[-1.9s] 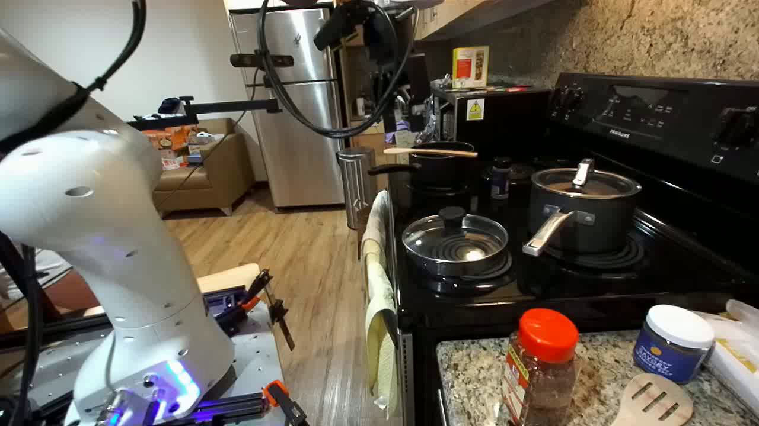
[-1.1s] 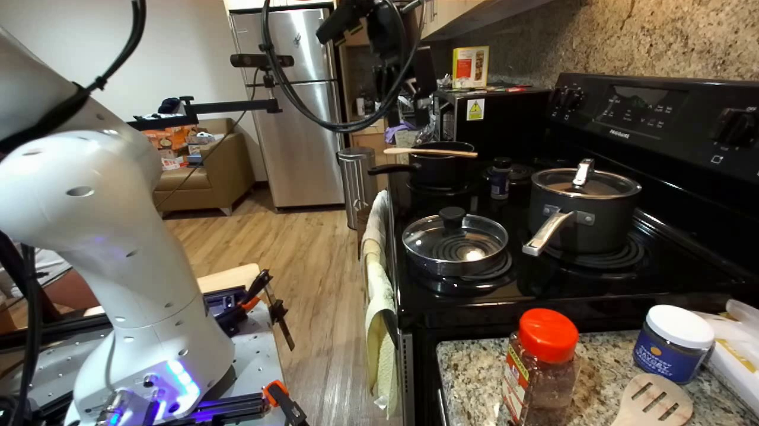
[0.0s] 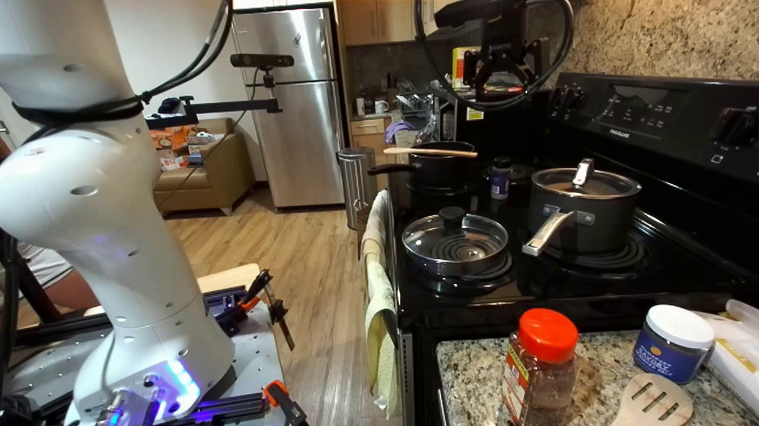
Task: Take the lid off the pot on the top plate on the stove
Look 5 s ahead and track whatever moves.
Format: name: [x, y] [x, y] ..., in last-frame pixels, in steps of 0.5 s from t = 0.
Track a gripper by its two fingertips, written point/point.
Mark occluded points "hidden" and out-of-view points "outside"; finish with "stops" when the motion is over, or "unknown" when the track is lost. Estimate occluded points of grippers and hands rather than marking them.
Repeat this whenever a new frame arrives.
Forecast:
glass lid with metal handle: [586, 181] [586, 181] [586, 181] [586, 181] [586, 181] [586, 181] [586, 181] [579, 177] [546, 160] [512, 144] [483, 156]
black two-finger gripper: [482, 118]/[536, 114] [510, 142]/[571, 140] [522, 151]/[585, 150] [536, 145]/[602, 145] [555, 157]/[620, 160] [557, 172]/[615, 177] [569, 174]/[599, 177] [571, 170]/[582, 171] [538, 150]/[550, 150] [504, 132]/[517, 132] [475, 146]/[488, 146]

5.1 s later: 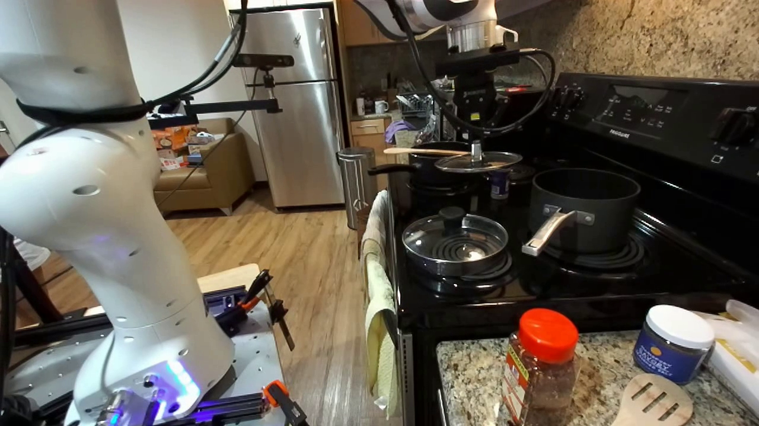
glass lid with metal handle: [478, 160] [481, 163] [470, 178] [461, 192] [457, 198] stops
black two-finger gripper: [471, 150]/[483, 150] [474, 155]/[486, 155] [465, 172]/[477, 172] [457, 186]/[468, 186] [453, 192]/[464, 192] [447, 194]/[468, 194] [433, 188]/[476, 188] [420, 174]/[471, 173] [405, 159]/[456, 156] [387, 139]/[439, 134] [369, 119]/[421, 114]

